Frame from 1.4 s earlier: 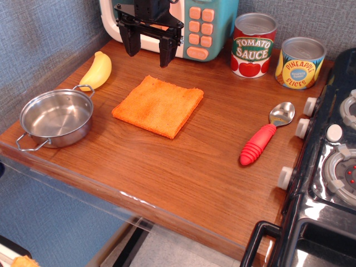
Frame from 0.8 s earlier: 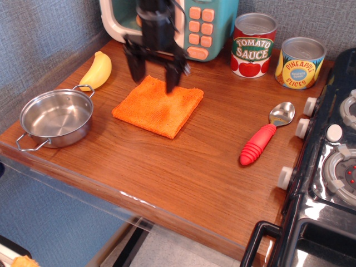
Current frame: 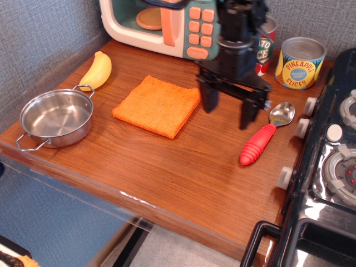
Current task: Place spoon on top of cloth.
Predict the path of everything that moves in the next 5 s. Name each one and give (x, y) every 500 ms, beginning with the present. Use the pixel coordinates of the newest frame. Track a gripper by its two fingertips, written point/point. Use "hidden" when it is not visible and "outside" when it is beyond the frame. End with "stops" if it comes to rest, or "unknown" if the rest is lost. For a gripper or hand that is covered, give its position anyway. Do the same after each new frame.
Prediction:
red-handled spoon: (268, 133) (268, 133) (268, 133) (260, 124) (252, 115) (239, 100) (188, 87) (158, 94) (154, 101) (152, 106) (150, 110)
black robot gripper: (209, 112)/(244, 129) (224, 122)/(259, 140) (240, 138)/(275, 160) (235, 131)/(263, 148) (230, 124)/(252, 136) (219, 110)/(236, 118) (170, 98)/(186, 104) (141, 103)/(157, 111) (135, 106)/(155, 114) (130, 105)/(156, 115) (126, 105)/(157, 116)

